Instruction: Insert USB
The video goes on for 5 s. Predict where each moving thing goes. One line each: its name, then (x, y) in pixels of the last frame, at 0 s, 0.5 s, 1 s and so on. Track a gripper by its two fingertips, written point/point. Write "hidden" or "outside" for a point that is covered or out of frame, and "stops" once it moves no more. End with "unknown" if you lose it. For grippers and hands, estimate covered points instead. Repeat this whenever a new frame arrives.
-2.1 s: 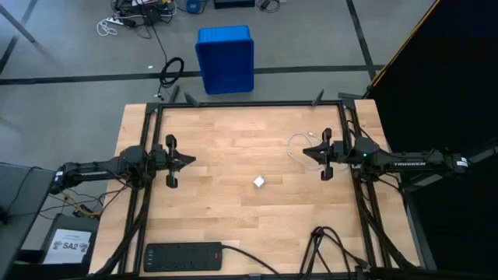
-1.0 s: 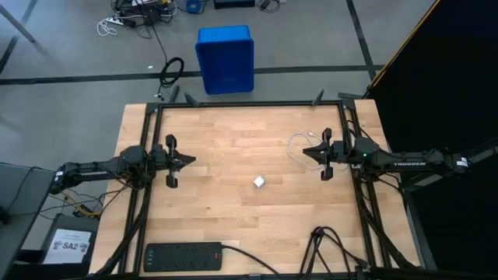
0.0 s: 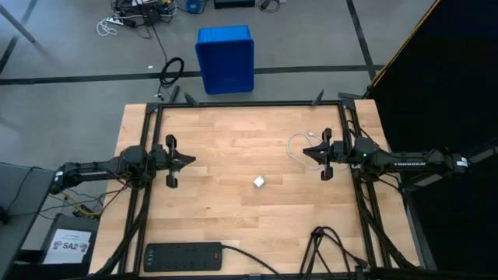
robot's left gripper: (196, 160)/(196, 160) (196, 160)/(196, 160) (193, 157)/(193, 157) (186, 172)/(186, 172) (199, 183)/(199, 183) (195, 223)/(195, 223) (194, 250)/(191, 256) (198, 250)/(191, 270) (202, 242)/(196, 263) (204, 245)/(199, 268) (212, 250)/(209, 274)

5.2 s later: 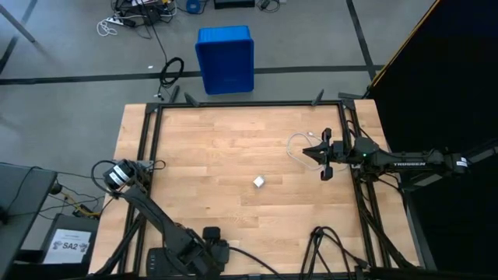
black power strip: (186, 260) (185, 259) (181, 257) (190, 247) (211, 218) (218, 178) (214, 165) (212, 160) stops
robot's left gripper: (222, 250)/(219, 274) (231, 242)/(229, 260) (228, 242)/(228, 245) (229, 235)/(229, 236) (238, 214)/(238, 214) (234, 165)/(234, 166) (222, 144)/(222, 144) (229, 135)/(229, 135) (247, 135)/(247, 136) (249, 135)/(249, 135) (249, 139)/(249, 139)

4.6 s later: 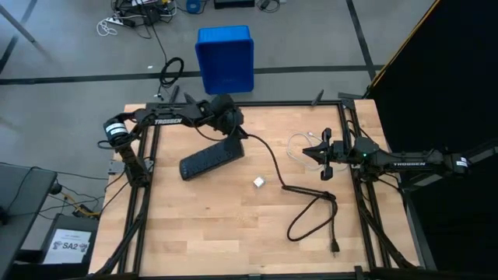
robot's left gripper: (248, 136)/(248, 137) (249, 138)/(249, 138) (251, 138)/(251, 138) (254, 149)/(254, 150) (253, 149)/(253, 149) (253, 145)/(253, 147) (259, 138)/(259, 146) (265, 162)/(263, 171) (265, 170)/(263, 179) (263, 177)/(261, 186) (263, 177)/(261, 186)
robot's right gripper: (303, 151)/(303, 150) (303, 151)/(303, 150) (305, 149)/(305, 149) (307, 146)/(307, 145) (307, 144)/(307, 143) (305, 143)/(306, 141) (303, 143)/(303, 140) (297, 140)/(298, 138) (315, 139)/(317, 138) (337, 147)/(340, 146) (336, 152)/(337, 151)

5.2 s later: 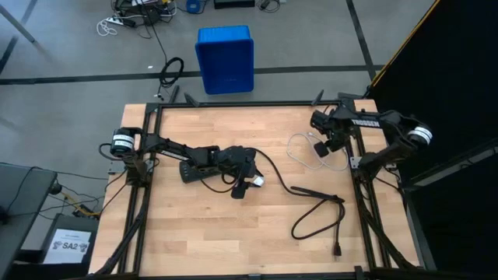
white USB cable: (315, 152) (315, 152) (315, 152) (313, 152) (297, 147) (278, 142) (271, 140) stops
robot's right gripper: (336, 150)/(337, 150) (341, 146)/(342, 146) (342, 151)/(344, 150) (341, 151)/(342, 151) (320, 134)/(320, 134) (289, 131)/(289, 131) (287, 132)/(287, 132) (287, 132)/(287, 132) (287, 132)/(287, 132) (287, 132)/(287, 132) (284, 135)/(284, 135)

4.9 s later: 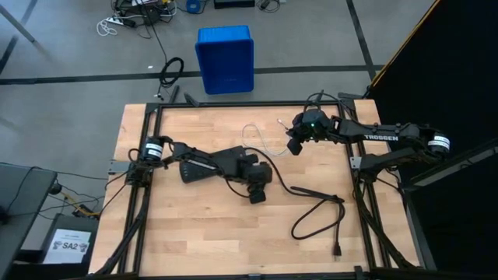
white USB charger cube: hidden (268, 159) (246, 140) (253, 151) (262, 157) (263, 160) (262, 161) (262, 162) (259, 167) (256, 174) (254, 181)
white USB cable: (271, 140) (269, 140) (266, 148) (263, 156) (261, 157) (262, 158) (262, 158) (262, 158) stops
robot's left gripper: (263, 177)/(264, 183) (270, 153)/(272, 160) (246, 134)/(247, 139) (258, 152)/(256, 158) (266, 156)/(263, 161) (266, 159)/(262, 164) (265, 162)/(261, 167) (265, 162)/(261, 167) (264, 164)/(260, 170) (261, 168)/(256, 174) (258, 179)/(253, 185)
robot's right gripper: (287, 133)/(287, 133) (276, 147)/(276, 147) (263, 155)/(263, 155) (257, 169)/(257, 169) (260, 172)/(260, 172) (260, 172)/(260, 172) (261, 173)/(261, 173) (260, 173)/(260, 173) (261, 173)/(261, 173) (260, 172)/(260, 172) (256, 164)/(256, 164)

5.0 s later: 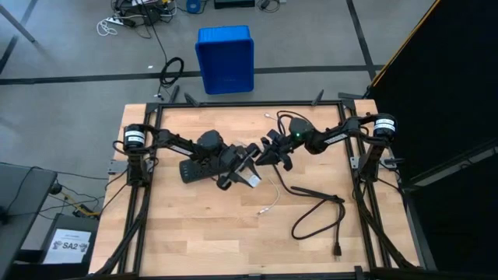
white USB charger cube: (254, 181) (253, 166) (254, 169) (259, 165) (257, 159) (256, 157) (254, 155) (258, 173) (275, 173) (277, 172) (281, 182)
robot's left gripper: (258, 179)/(253, 185) (257, 164)/(255, 170) (255, 164)/(253, 166) (262, 161)/(260, 163) (255, 154)/(254, 158) (256, 154)/(255, 158) (254, 150)/(254, 159) (244, 158)/(247, 171) (251, 186)/(248, 199) (260, 196)/(257, 207) (264, 199)/(263, 209)
robot's right gripper: (256, 164)/(256, 164) (259, 157)/(259, 157) (261, 164)/(258, 161) (259, 169)/(254, 162) (250, 163)/(250, 154) (249, 160)/(250, 154) (250, 160)/(250, 155) (259, 178)/(256, 173) (274, 176)/(271, 171) (277, 178)/(273, 174) (283, 190)/(278, 186)

